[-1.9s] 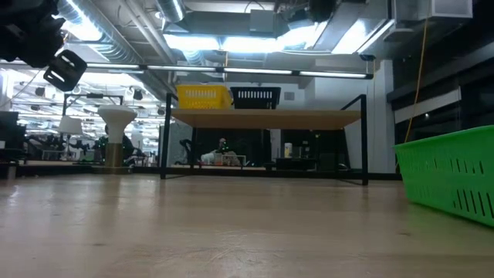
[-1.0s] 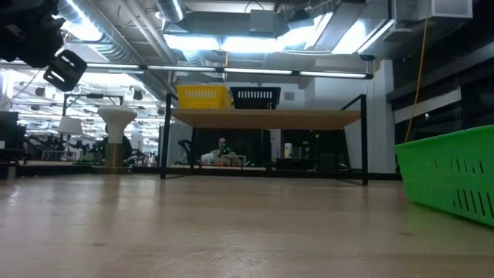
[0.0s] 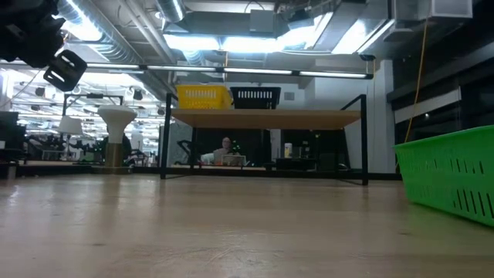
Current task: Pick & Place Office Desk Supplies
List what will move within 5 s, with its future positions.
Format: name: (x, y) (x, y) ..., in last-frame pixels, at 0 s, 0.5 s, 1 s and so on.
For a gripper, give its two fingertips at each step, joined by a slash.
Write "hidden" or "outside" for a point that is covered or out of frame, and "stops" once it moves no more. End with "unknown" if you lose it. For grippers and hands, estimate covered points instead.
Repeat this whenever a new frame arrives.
green plastic basket: (480, 175) (480, 175) (480, 175) (480, 175) (480, 175) (480, 175) (479, 175) (473, 175) (469, 175) stops
robot's right gripper: outside outside outside outside outside outside outside outside (468, 35)/(454, 60) outside outside

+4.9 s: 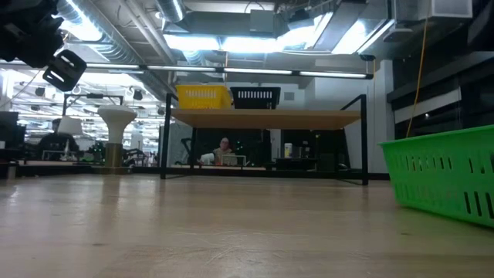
green plastic basket: (469, 175) (469, 175) (488, 174) (457, 82) (372, 40) (326, 40) (323, 52) (328, 66) (331, 78) (324, 85) (318, 93)
robot's right gripper: outside outside outside (487, 20)/(485, 22) outside (319, 6)/(319, 7) (310, 33)/(310, 34) (341, 52)/(341, 52) (326, 63)/(326, 63) (317, 72)/(317, 72) (313, 85)/(313, 85)

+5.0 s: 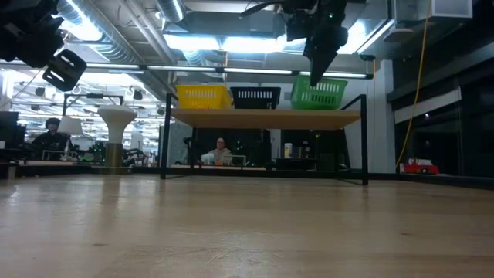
robot's right gripper: (313, 85)/(313, 85) (312, 84)/(312, 84) (313, 84)/(312, 85) (311, 73)/(311, 74) outside outside outside outside outside (458, 2)/(427, 30) outside/(467, 33)

